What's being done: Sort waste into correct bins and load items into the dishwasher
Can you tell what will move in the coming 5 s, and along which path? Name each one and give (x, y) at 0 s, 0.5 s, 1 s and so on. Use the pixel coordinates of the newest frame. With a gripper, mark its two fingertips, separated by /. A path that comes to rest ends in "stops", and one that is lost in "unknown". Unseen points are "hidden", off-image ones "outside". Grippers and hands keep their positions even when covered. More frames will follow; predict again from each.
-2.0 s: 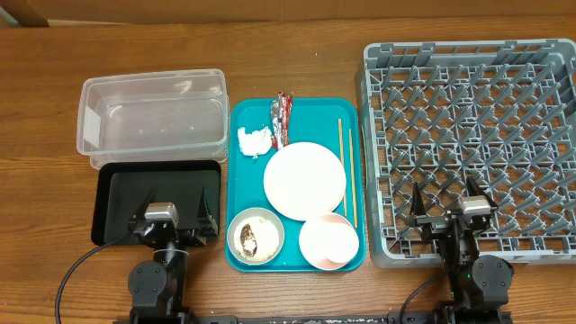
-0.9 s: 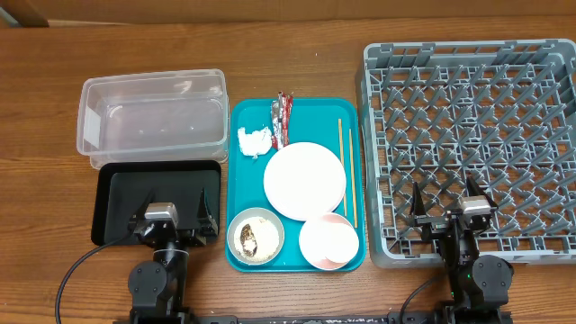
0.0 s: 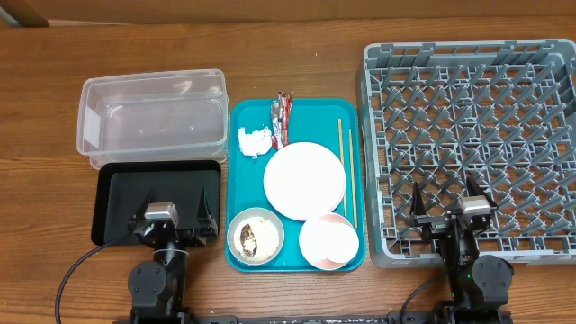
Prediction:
white cup: (338, 242) (338, 242) (338, 242) (338, 242) (338, 242) (338, 242) (338, 242) (339, 244) (330, 203) (317, 152) (321, 143)
robot's left gripper: (154, 192)/(201, 189) (154, 192)/(201, 189) (153, 192)/(201, 189) (162, 187)/(210, 189) (180, 174)/(230, 194) (199, 118)/(243, 129) (275, 183)/(318, 198) (308, 224)/(335, 241) (321, 234)/(321, 235) (288, 153)/(288, 153) (305, 133)/(305, 133)
robot's right gripper: (417, 183)/(468, 178) (417, 183)/(468, 178) (417, 183)/(468, 178) (414, 184)/(465, 177) (413, 189)/(464, 172) (417, 131)/(466, 130) (429, 123)/(474, 140) (432, 139)/(476, 161) (433, 139)/(477, 162) (409, 140)/(447, 149) (364, 156)/(376, 129)

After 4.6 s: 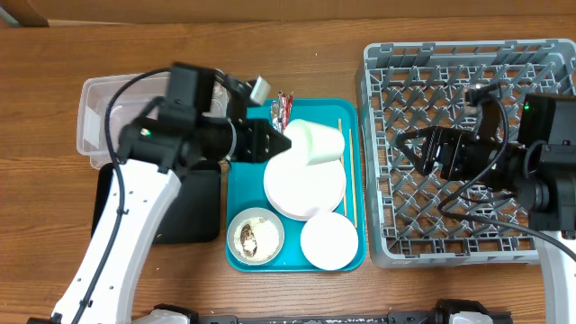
white cup: (315, 142) (323, 143) (336, 145) (372, 153) (409, 160) (411, 174) (403, 184) (398, 181) hidden hidden hidden
robot's left gripper: (289, 143)/(289, 143) (306, 134)/(306, 134) (310, 142)/(310, 142) (308, 133)/(311, 140) (275, 115)/(284, 115) (243, 110)/(273, 115) (240, 118)/(271, 121) (243, 148)/(278, 150) (271, 213)/(310, 228) (215, 162)/(271, 161) (112, 157)/(172, 131)
robot's right gripper: (397, 141)/(428, 141) (354, 165)/(364, 131) (334, 163)/(340, 135) (346, 152)/(358, 135) (409, 156)/(436, 161) (406, 179)/(434, 187) (398, 171)/(431, 181) (396, 132)/(436, 144) (409, 110)/(452, 122) (340, 197)/(375, 189) (337, 226)/(363, 219)

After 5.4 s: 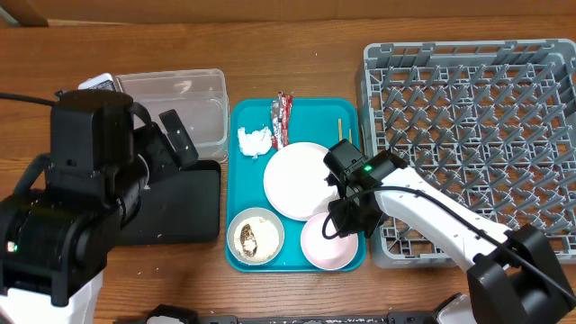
small pink bowl: (328, 241) (322, 241) (324, 215) (468, 133) (499, 118) (490, 124) (482, 123) (483, 125) (484, 128) (474, 129) (453, 137)
robot's left gripper: (120, 150)/(179, 126) (131, 151)/(189, 128) (123, 141)/(182, 117) (94, 151)/(156, 123) (97, 152)/(159, 124) (105, 145)/(166, 118) (113, 143)/(173, 118) stops
robot's right gripper: (340, 231)/(357, 225) (342, 232)/(347, 230) (351, 218)/(351, 218) (482, 146)/(483, 146) (520, 145)/(520, 145) (501, 146)/(501, 146) (499, 138)/(500, 138) (495, 142)/(495, 142) (501, 144)/(502, 144) (487, 145)/(488, 145) (452, 139)/(476, 144)

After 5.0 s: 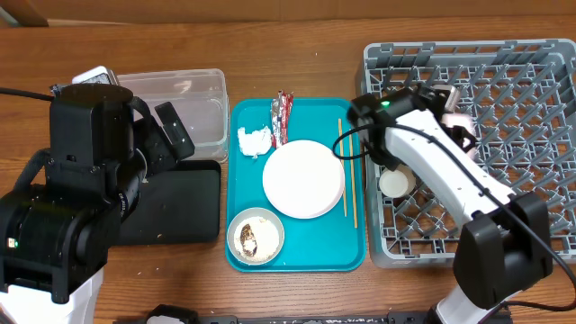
small pink bowl: (453, 137) (432, 146) hidden hidden hidden (432, 146) (432, 146) (432, 146) (432, 146) (432, 146) hidden
large pale pink plate: (303, 179) (303, 179) (303, 179) (303, 179) (303, 179) (303, 179) (303, 179) (303, 179) (302, 180) (305, 170) (341, 104)
robot's left gripper: (112, 144)/(173, 118) (92, 142)/(157, 115) (73, 175)/(141, 149) (74, 178)/(142, 153) stops
robot's right gripper: (452, 139)/(476, 144) (376, 144)/(404, 146) (343, 129)/(377, 130) (349, 126)/(386, 127) (346, 139)/(381, 139) (326, 190)/(354, 196) (309, 213)/(332, 225) (310, 214)/(327, 226) (325, 215)/(328, 217) (336, 193)/(336, 193) (374, 123)/(375, 123)

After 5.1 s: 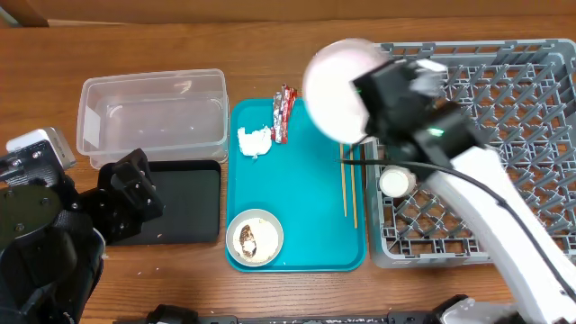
large pale pink plate: (348, 91) (504, 75) (518, 101) (503, 129) stops
wooden chopstick: (342, 167) (342, 167) (342, 167) (342, 167) (342, 167) (342, 167) (342, 167) (340, 168) (332, 170) (348, 139) (389, 80)
robot's right gripper: (412, 113)/(412, 113) (563, 113)/(563, 113) (549, 131)/(550, 131) (497, 138)/(510, 140) (425, 131)/(460, 131) (342, 152)/(362, 153) (330, 174)/(346, 173) (333, 177)/(346, 176) (332, 177)/(333, 176) (338, 135)/(338, 135) (392, 96)/(392, 96)

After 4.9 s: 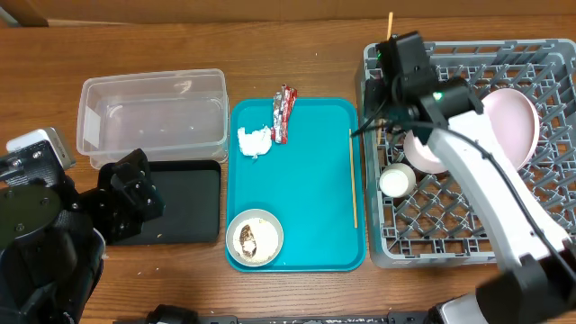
wooden chopstick: (384, 77) (390, 91) (373, 110) hidden hidden hidden hidden hidden hidden hidden hidden
wooden chopstick: (353, 178) (353, 178) (353, 178) (353, 178) (353, 178) (353, 178) (353, 178) (351, 179) (342, 182) (338, 187) (380, 81)
robot's right gripper: (386, 95)/(386, 95) (388, 105)/(394, 105) (347, 128)/(367, 124) (328, 158)/(347, 155) (336, 171)/(354, 167) (337, 174)/(354, 171) (332, 181)/(347, 178) (342, 176)/(357, 173) (336, 181)/(347, 179) (338, 181)/(338, 181) (387, 79)/(387, 79)

